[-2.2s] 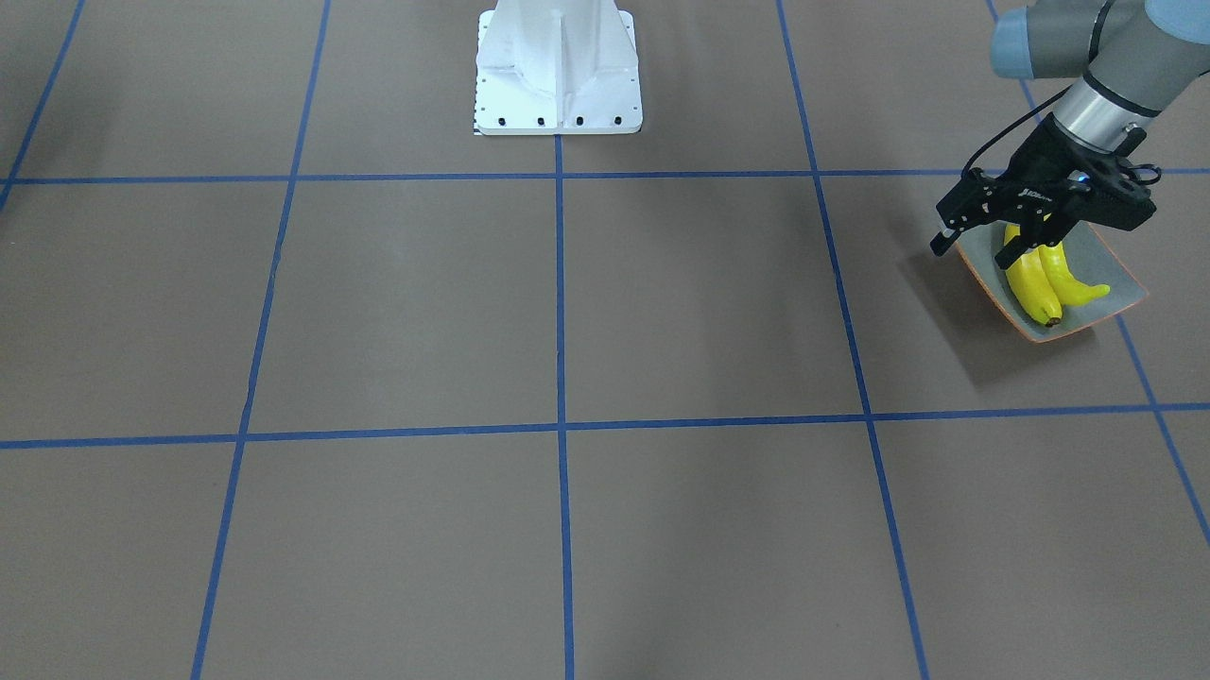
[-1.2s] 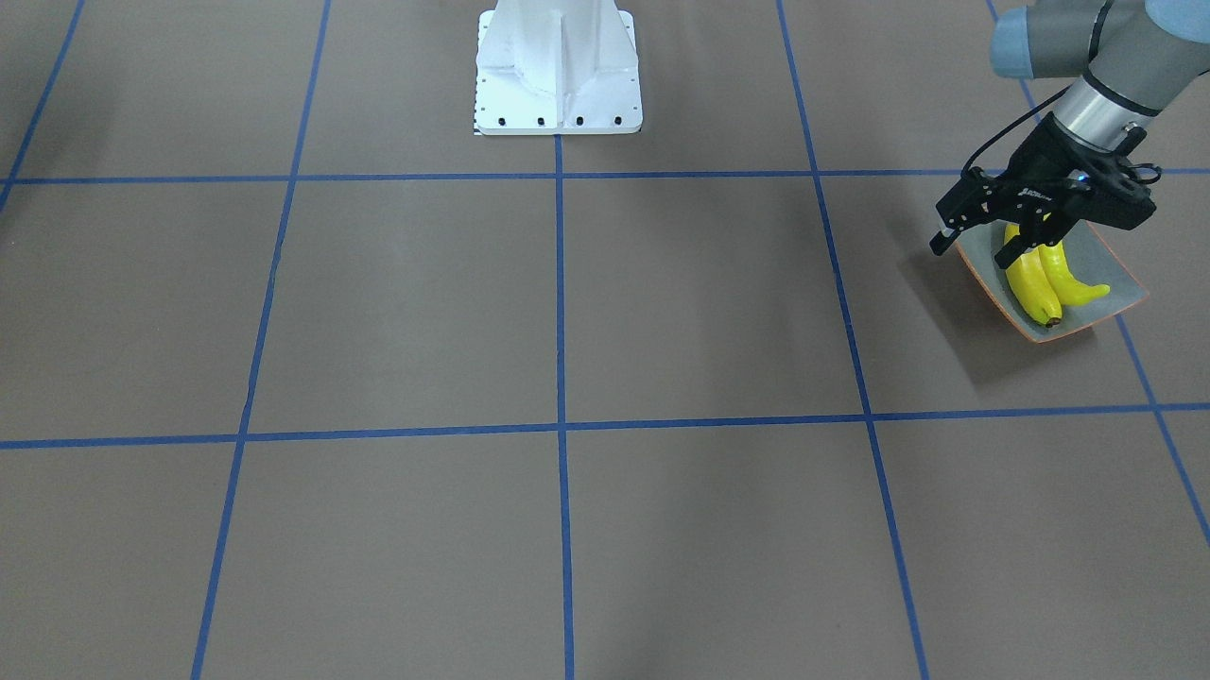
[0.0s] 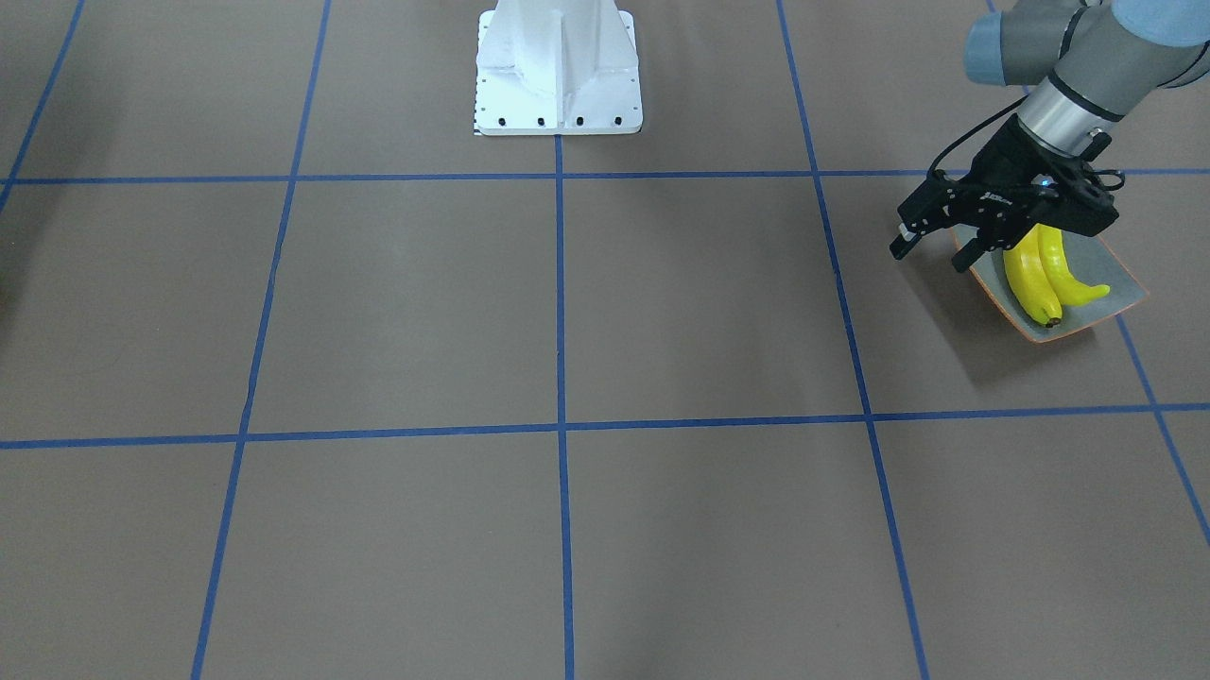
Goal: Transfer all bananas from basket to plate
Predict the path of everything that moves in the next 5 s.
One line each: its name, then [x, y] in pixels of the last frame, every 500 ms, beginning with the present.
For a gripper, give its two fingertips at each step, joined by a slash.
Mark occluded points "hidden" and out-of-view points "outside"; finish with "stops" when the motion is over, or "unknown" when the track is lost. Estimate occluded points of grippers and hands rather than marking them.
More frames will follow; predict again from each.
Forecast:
yellow banana: hidden hidden [23, 381] [172, 380] [346, 314] [414, 290] [456, 275] [467, 272] [479, 269] [485, 266] [490, 263]
robot's left gripper: [954, 269]/[897, 256] [885, 284]/[828, 270] [770, 292]/[712, 276] [701, 283]/[640, 264] [627, 269]/[563, 250] [567, 264]/[504, 242] [554, 259]/[493, 236] [541, 251]/[481, 227] [521, 247]/[460, 223] [510, 249]/[454, 227] [501, 250]/[452, 230]
robot's right gripper: outside outside [67, 336]/[41, 340] [262, 317]/[236, 322] [393, 259]/[368, 266] [457, 231]/[432, 241] [489, 215]/[463, 229] [498, 204]/[472, 222] [506, 199]/[480, 218] [511, 195]/[485, 214] [515, 190]/[489, 209]

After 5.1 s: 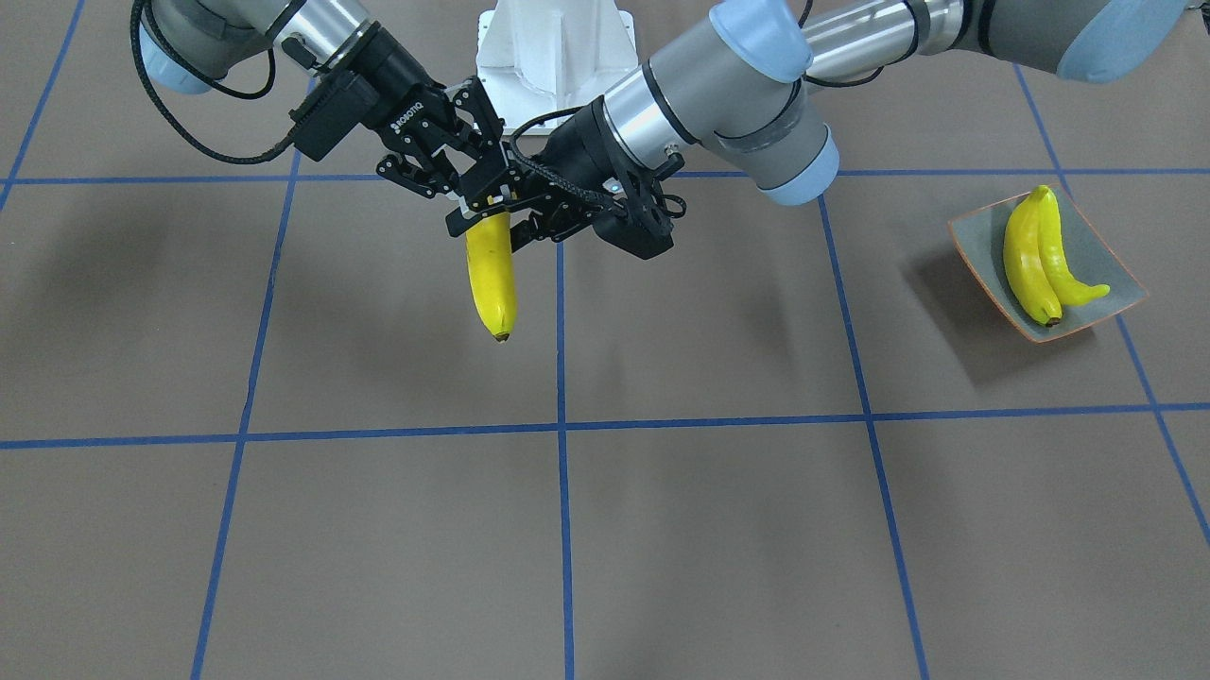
yellow banana: [492, 263] [485, 257] [511, 266] [658, 281] [835, 298] [975, 307] [1022, 298] [1065, 288] [1053, 282] [1041, 276] [1032, 272]
robot's left gripper: [498, 249]/[453, 232] [484, 241]/[455, 229] [501, 249]/[474, 237] [638, 274]/[616, 266] [856, 299]/[835, 293] [972, 301]/[947, 299] [1036, 290]/[1007, 292] [1062, 274]/[1032, 279] [1040, 258]/[1011, 264] [1029, 253]/[1000, 258] [1028, 254]/[998, 259]
robot's right gripper: [516, 189]/[489, 209] [518, 181]/[485, 207] [479, 137]/[423, 187] [419, 168]/[362, 208] [379, 201]/[321, 231] [370, 215]/[311, 243] [368, 226]/[309, 251] stops

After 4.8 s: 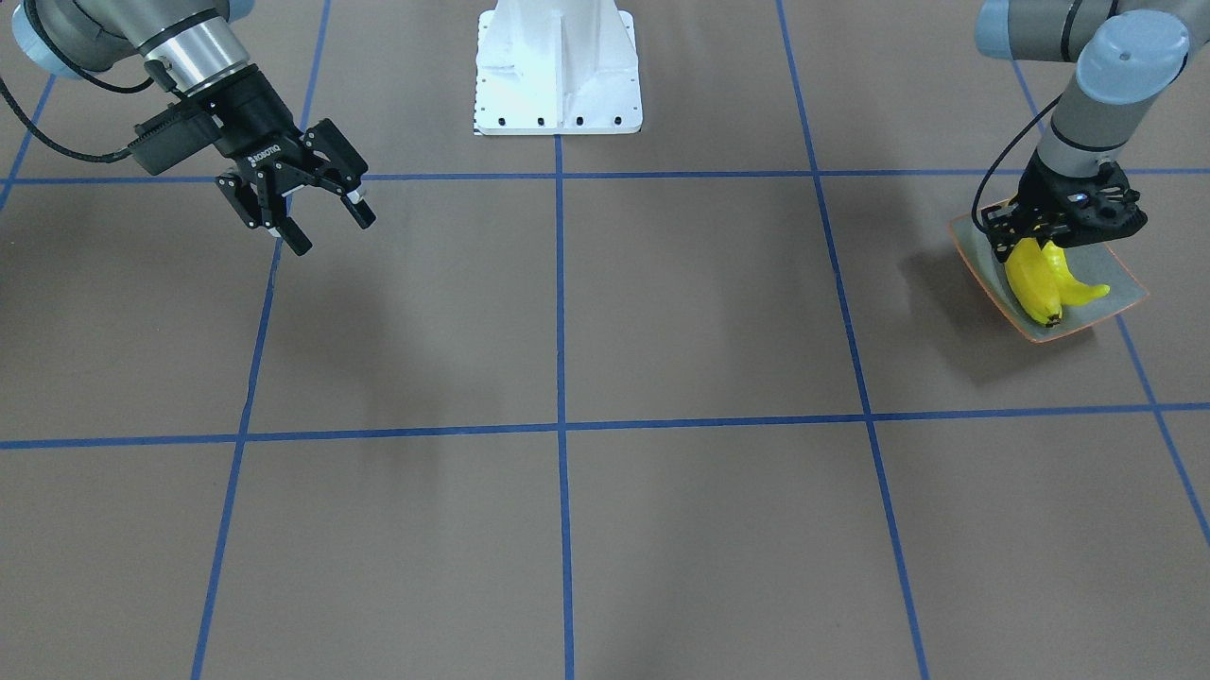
robot's left gripper: [1028, 253]/[999, 258] [1027, 255]/[997, 260] [1050, 252]/[992, 263] [1049, 254]/[982, 266] [977, 272]/[910, 275] [949, 272]/[883, 273] [942, 274]/[876, 274] [925, 262]/[862, 262] stops
robot's right gripper: [370, 228]/[312, 253] [370, 228]/[312, 253] [371, 227]/[313, 253] [369, 226]/[311, 251] [311, 250]/[250, 271] [106, 311]/[35, 324] outside outside outside stops

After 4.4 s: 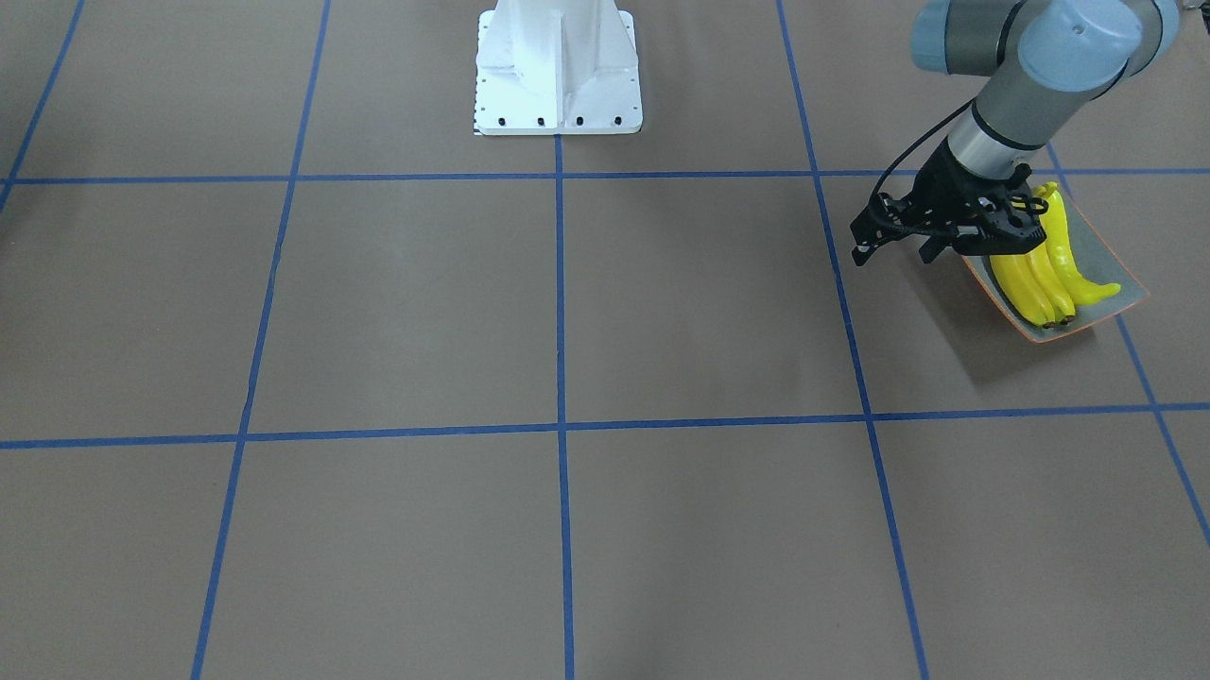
robot's left gripper: [920, 260]/[858, 262] [921, 260]/[859, 262] [923, 261]/[861, 263] [924, 262]/[862, 263] [925, 263]/[863, 265] [925, 264]/[862, 266] [919, 264]/[858, 267] [910, 264]/[848, 266] [883, 267]/[819, 264] [843, 277]/[776, 267] [802, 310]/[737, 288]
robot's right gripper: outside outside outside outside outside outside outside outside outside outside [216, 348]/[178, 354]

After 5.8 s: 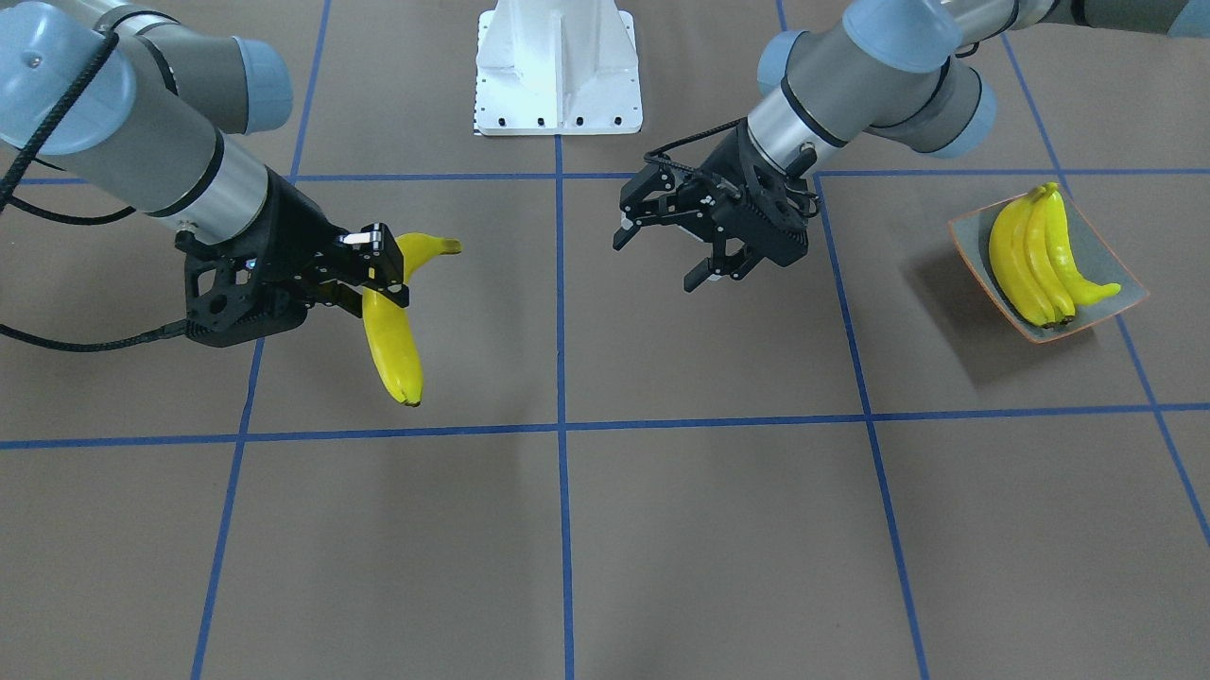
curved yellow banana: [393, 317] [462, 290] [508, 276] [528, 273] [540, 273] [552, 272] [555, 271] [557, 270] [560, 268] [562, 265] [619, 272]
robot's left gripper: [685, 287]/[620, 248] [646, 264]/[583, 219] [614, 245]/[553, 196] [595, 237]/[535, 187] [589, 242]/[528, 194] [583, 241]/[524, 194] [577, 239]/[522, 195] [573, 237]/[522, 196] [557, 230]/[529, 208] [555, 226]/[527, 204] [587, 233]/[560, 213]
robot's right gripper: [404, 299]/[367, 309] [475, 269]/[440, 282] [519, 253]/[485, 268] [550, 256]/[515, 269] [558, 254]/[523, 267] [562, 251]/[527, 264] [565, 249]/[530, 263] [567, 248]/[531, 261] [568, 246]/[532, 259] [579, 222]/[512, 252] [522, 227]/[449, 258]

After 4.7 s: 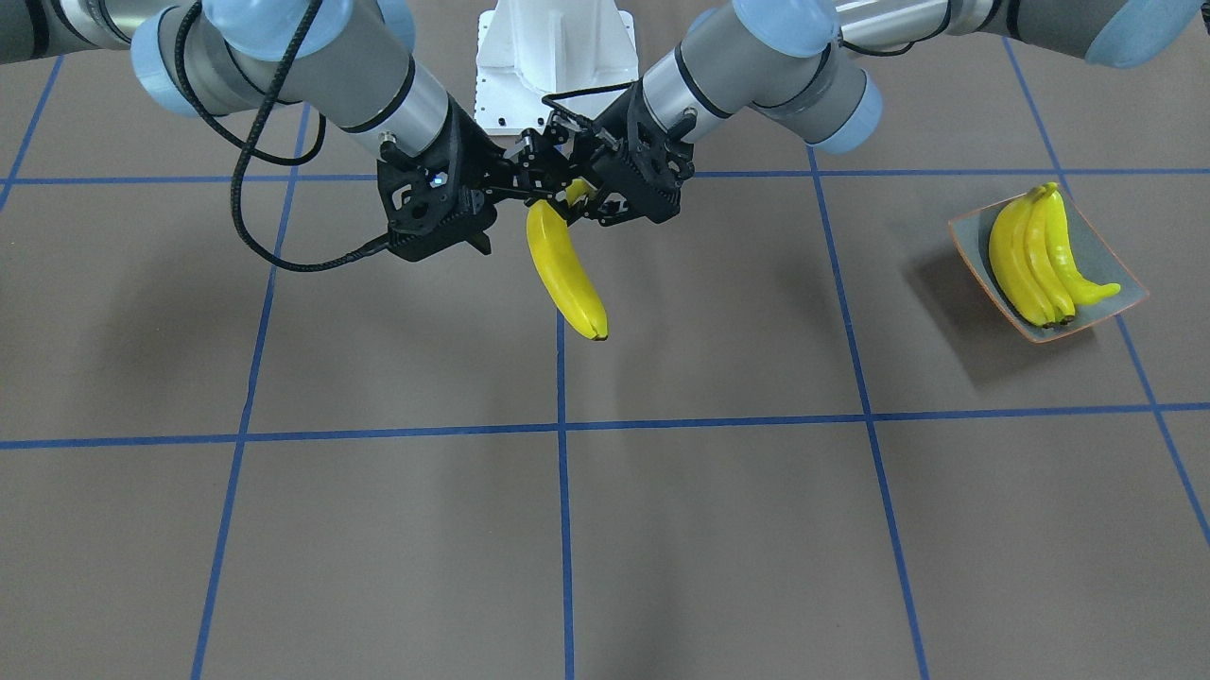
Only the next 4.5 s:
curved yellow banana: [563, 264] [658, 277] [758, 289] [931, 282] [1063, 273] [1134, 260] [1168, 255] [1155, 257] [1135, 259] [1114, 260]
robot's left gripper: [557, 226]/[529, 204] [637, 239]/[610, 221] [820, 260]/[795, 248] [962, 253]/[937, 244] [1031, 239]/[1005, 232] [1125, 231]/[1094, 226] [1148, 226]/[1116, 222] [1127, 225]/[1096, 218] [1107, 225]/[1078, 217] [1103, 227]/[1074, 219]
robot's right gripper: [567, 213]/[495, 247] [489, 245]/[416, 273] [442, 271]/[370, 292] [426, 281]/[353, 300] stops

